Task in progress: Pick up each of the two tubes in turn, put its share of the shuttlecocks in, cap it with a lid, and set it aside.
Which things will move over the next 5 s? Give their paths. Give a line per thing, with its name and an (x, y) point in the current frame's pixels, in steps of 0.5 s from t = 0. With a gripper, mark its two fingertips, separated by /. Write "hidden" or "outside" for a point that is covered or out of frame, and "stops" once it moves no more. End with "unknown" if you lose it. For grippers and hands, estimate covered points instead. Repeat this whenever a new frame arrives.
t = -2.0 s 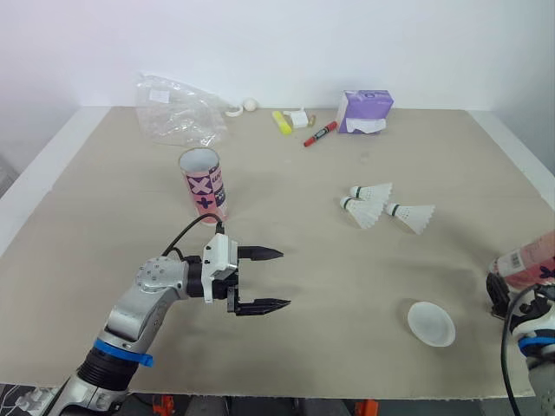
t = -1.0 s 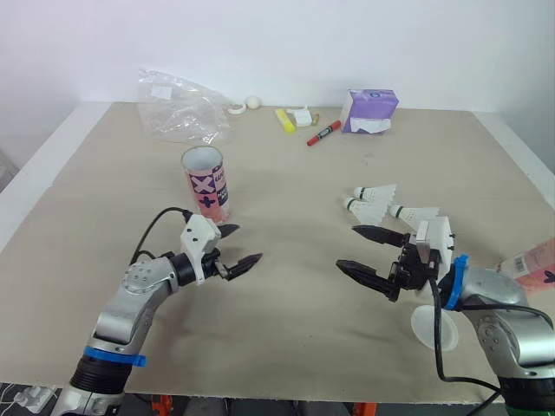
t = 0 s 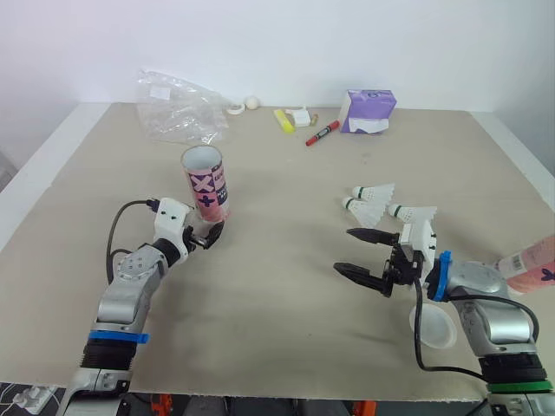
pink shuttlecock tube: (206, 184) (205, 182) (208, 178) (207, 178) (216, 187) (247, 210) (275, 233) (289, 251) (292, 251) stops
left gripper: (190, 209)/(224, 221) (194, 198)/(230, 209) (199, 192)/(236, 205) (200, 192)/(234, 204) (211, 199)/(235, 212) (241, 217)/(251, 241) (266, 236)/(264, 267) (270, 251)/(266, 282) (272, 250)/(268, 282) stops
right gripper: (333, 265)/(346, 231) (334, 264)/(347, 230) (333, 265)/(347, 231) (332, 267)/(346, 232) (331, 269)/(344, 232) (327, 277)/(338, 234) (324, 282)/(334, 236) (329, 271)/(343, 231) (342, 236)/(366, 214) (346, 220)/(374, 214) (351, 212)/(369, 207)

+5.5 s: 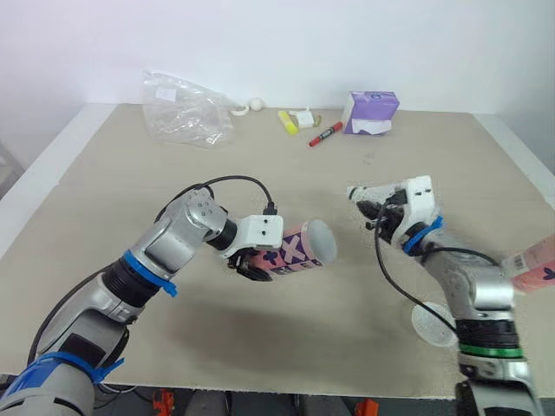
pink shuttlecock tube: (294, 249) (295, 245) (296, 244) (298, 244) (299, 244) stops
white shuttlecock: (374, 197) (360, 212) hidden hidden hidden hidden hidden hidden hidden hidden hidden
white shuttlecock: hidden (415, 216) (417, 216) (419, 216) (421, 216) (421, 215) (421, 214) (403, 215) (360, 218) (333, 229) (321, 234)
right gripper: (356, 204)/(365, 201) (355, 228)/(361, 223) (373, 226)/(389, 219) (397, 217)/(426, 207) (411, 212)/(444, 202) (410, 213)/(434, 206) (409, 215)/(424, 211) (394, 222)/(402, 217) (358, 236)/(363, 228) (345, 256)/(348, 211) (350, 247)/(361, 202)

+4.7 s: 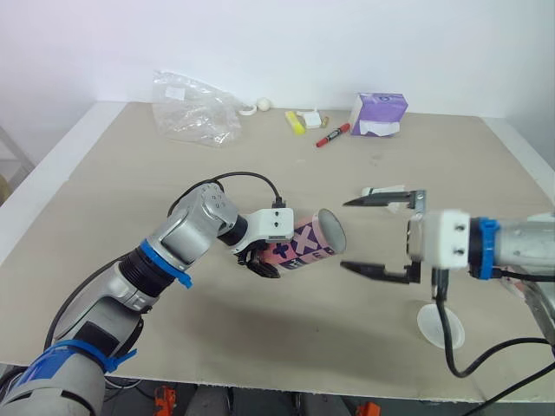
white shuttlecock: (384, 196) (383, 196) (383, 196) (382, 196) (384, 194) (371, 203) (355, 214) (330, 228) (326, 233) hidden hidden
white plastic lid: (440, 325) (440, 325) (440, 325) (438, 324) (438, 324) (439, 324) (440, 325) (441, 325) (441, 325) (443, 325) (432, 315)
right gripper: (340, 263)/(343, 205) (356, 236)/(373, 200) (373, 209)/(403, 196) (364, 200)/(391, 192) (369, 196)/(381, 191) (360, 211)/(367, 205) (347, 231)/(353, 222) (347, 242)/(354, 193) (340, 214)/(343, 198) (304, 238)/(304, 234) (291, 238)/(292, 234)

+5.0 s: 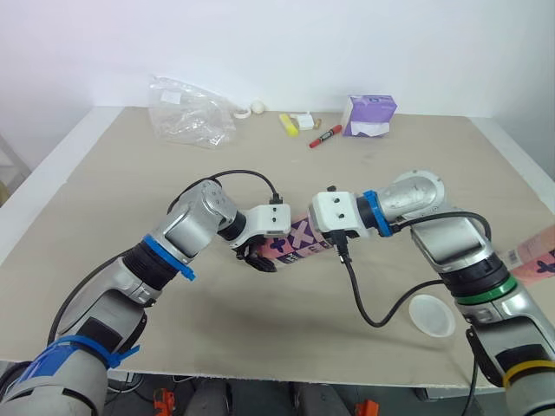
pink shuttlecock tube: (300, 237) (304, 239) (311, 241) (328, 245) (326, 254) stops
white shuttlecock: hidden hidden (325, 235) (335, 235) (330, 245) (328, 244) (327, 244) (329, 243) hidden hidden hidden
white plastic lid: (432, 315) (439, 321) (445, 326) (447, 328) (447, 328) (447, 328) (444, 328) (406, 265) (371, 226) (351, 231) (335, 235)
left gripper: (277, 240)/(277, 271) (282, 242)/(281, 273) (292, 244)/(293, 277) (319, 250)/(326, 287) (323, 257)/(331, 292) stops
right gripper: (291, 238)/(292, 234) (322, 221)/(323, 217) (357, 215)/(357, 211) (401, 252)/(402, 249) (429, 284)/(430, 272) (434, 314)/(436, 283) (433, 317)/(435, 299) (394, 248)/(396, 241) (358, 208)/(359, 201) (340, 213)/(341, 206) (326, 218)/(325, 210)

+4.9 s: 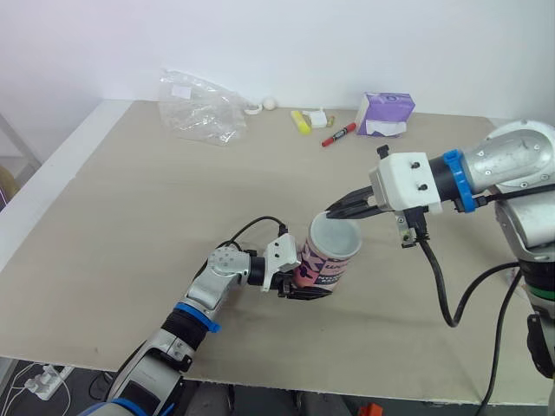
pink shuttlecock tube: (327, 253) (326, 253) (326, 253) (326, 253) (324, 253) (321, 251) (317, 250) (309, 255) (307, 253) (302, 250) (291, 250)
white plastic lid: (336, 235) (335, 235) (334, 235) (333, 235) (331, 234) (327, 232) (323, 233) (313, 237) (313, 233) (308, 232) (295, 232)
left gripper: (324, 256)/(333, 292) (324, 256)/(332, 292) (323, 256)/(332, 291) (323, 255)/(332, 291) (322, 255)/(331, 290) (319, 253)/(328, 289) (316, 250)/(324, 292) (294, 251)/(299, 295) (273, 252)/(275, 293) (266, 254)/(269, 296) (264, 257)/(267, 300)
right gripper: (326, 217)/(326, 211) (327, 224)/(322, 206) (327, 229)/(322, 212) (325, 233)/(325, 229) (321, 237)/(321, 232) (344, 227)/(345, 222) (366, 253)/(372, 233) (320, 298)/(335, 263) (296, 293)/(316, 259) (282, 287)/(303, 254) (266, 285)/(286, 252)

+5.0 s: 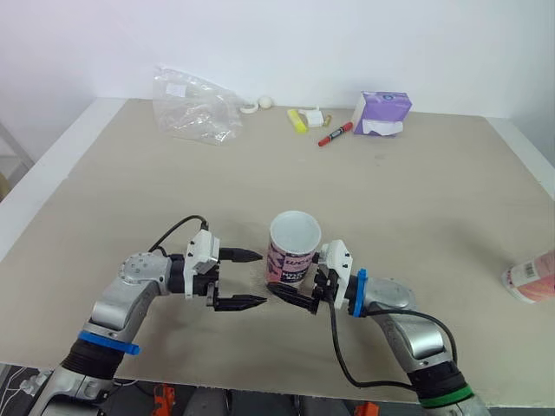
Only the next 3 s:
pink shuttlecock tube: (291, 250) (298, 245) (308, 239) (428, 224) (469, 223) (473, 224) (467, 222)
white plastic lid: (295, 232) (302, 227) (313, 219) (449, 199) (494, 198) (500, 201) (493, 200)
right gripper: (266, 285)/(286, 252) (269, 275)/(292, 246) (277, 265)/(303, 241) (384, 235)/(418, 226) (424, 229)/(460, 225) (424, 244)/(464, 244) (402, 269)/(437, 257)

